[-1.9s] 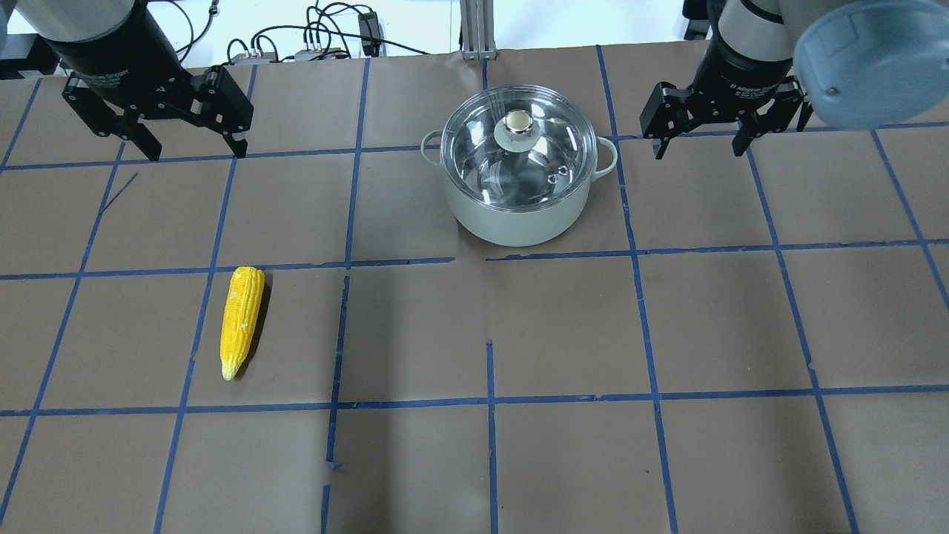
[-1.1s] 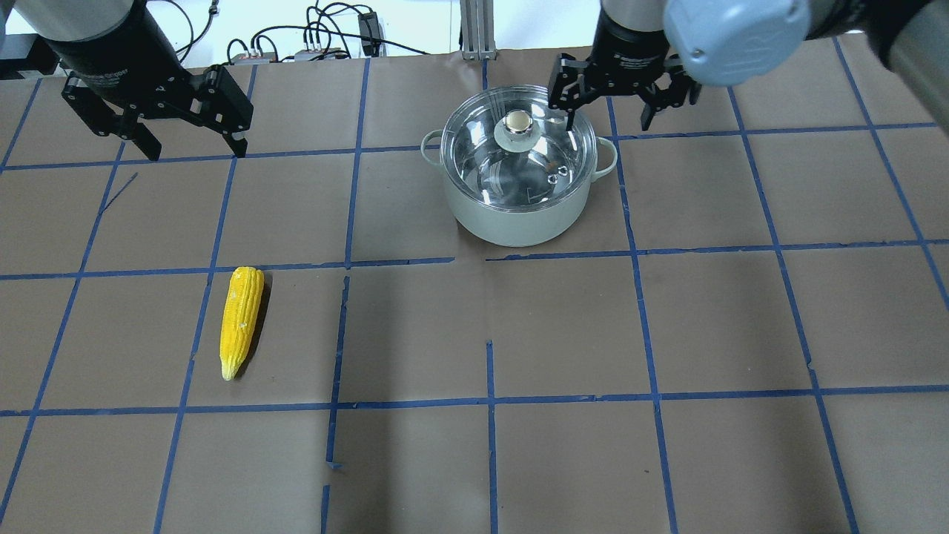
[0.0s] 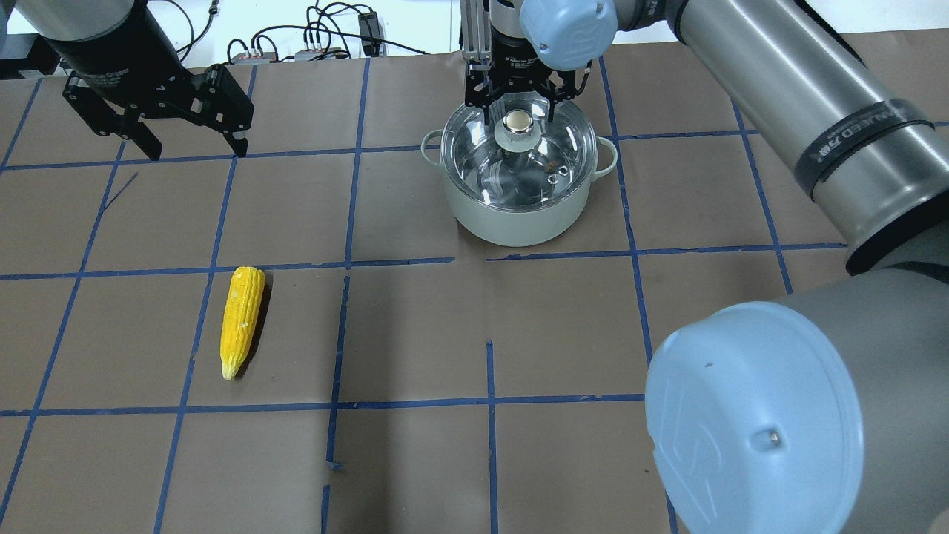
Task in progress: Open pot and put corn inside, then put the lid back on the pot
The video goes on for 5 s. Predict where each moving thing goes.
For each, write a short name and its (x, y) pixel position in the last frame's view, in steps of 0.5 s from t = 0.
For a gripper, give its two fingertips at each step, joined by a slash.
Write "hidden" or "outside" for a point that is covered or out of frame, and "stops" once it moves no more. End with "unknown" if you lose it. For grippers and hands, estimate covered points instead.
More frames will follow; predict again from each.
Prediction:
glass pot lid: (519, 147) (519, 147) (521, 148) (529, 144) (593, 145) (654, 149) (691, 164) (705, 165) (707, 159) stops
yellow corn cob: (242, 320) (242, 320) (242, 320) (242, 320) (242, 320) (242, 320) (242, 320) (242, 320) (234, 323) (254, 284) (315, 200)
robot's left gripper: (162, 154)/(241, 151) (161, 154)/(241, 151) (162, 154)/(241, 151) (160, 153)/(240, 150) (160, 168)/(236, 165) (160, 225)/(221, 220) (206, 267)/(257, 265) (222, 299)/(271, 299) (222, 305)/(260, 306) (237, 279)/(255, 279) (288, 184)/(305, 183)
robot's right gripper: (490, 123)/(548, 119) (493, 129)/(547, 126) (505, 135)/(536, 133) (515, 124)/(547, 122) (569, 115)/(606, 111) (637, 126)/(677, 123) (683, 146)/(723, 144) (691, 144)/(731, 142) (692, 141)/(732, 138) (693, 134)/(733, 131) (693, 132)/(733, 129)

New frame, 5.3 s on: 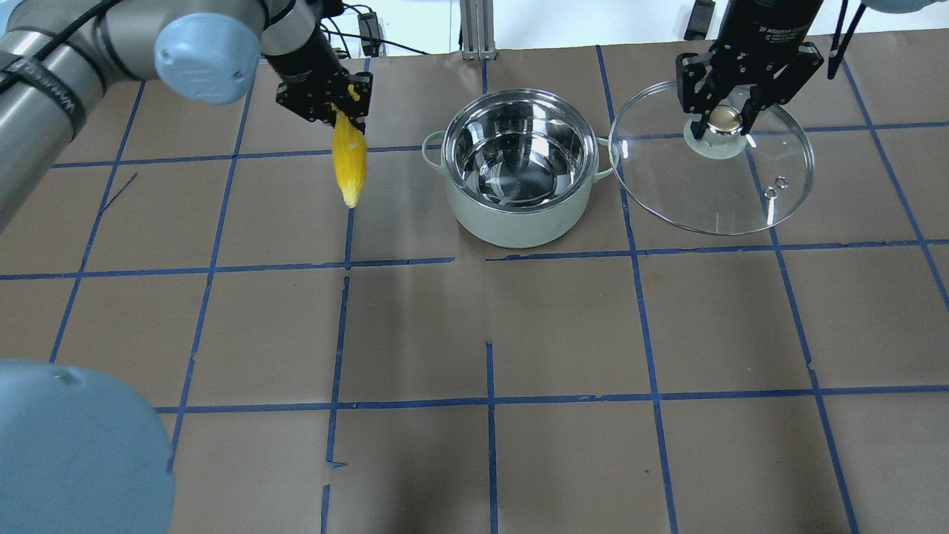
glass pot lid: (712, 156) (736, 157) (741, 157) (739, 155) (737, 153) (692, 143) (594, 136) (537, 138) (531, 141) (525, 143) (522, 146)
yellow corn cob: (350, 151) (458, 116) (500, 140) (507, 154) (508, 165) stops
robot's left gripper: (344, 132)/(360, 130) (449, 90)/(464, 88) (494, 121)/(508, 120) (477, 145)/(515, 143) (453, 130)/(507, 126) (366, 96)/(428, 92) (239, 116)/(309, 113) (171, 164)/(251, 167) (169, 131)/(248, 135) (163, 129)/(245, 128) (165, 148)/(248, 143)
robot's right gripper: (698, 136)/(738, 132) (725, 138)/(765, 135) (729, 138)/(769, 135) (727, 137)/(767, 135) (726, 133)/(766, 131) (666, 120)/(706, 116) (551, 113)/(586, 104) (520, 124)/(552, 115) (515, 126)/(545, 118) (511, 127)/(541, 119) (508, 130)/(538, 122)

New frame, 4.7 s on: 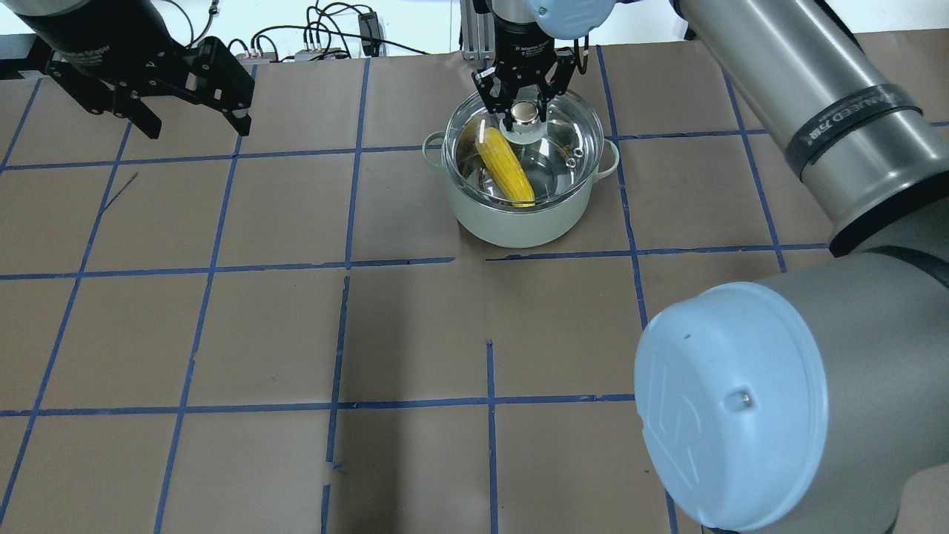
robot's left gripper: (162, 135)/(245, 131) (169, 154)/(251, 148) stops
robot's right gripper: (510, 129)/(540, 121) (507, 130)/(536, 123) (507, 130)/(537, 123) (508, 131)/(537, 124) (507, 129)/(536, 122) (501, 123)/(536, 115) (516, 101)/(560, 91) (650, 94)/(706, 85) (694, 117)/(766, 110) (656, 137)/(729, 130) (640, 150)/(712, 143)

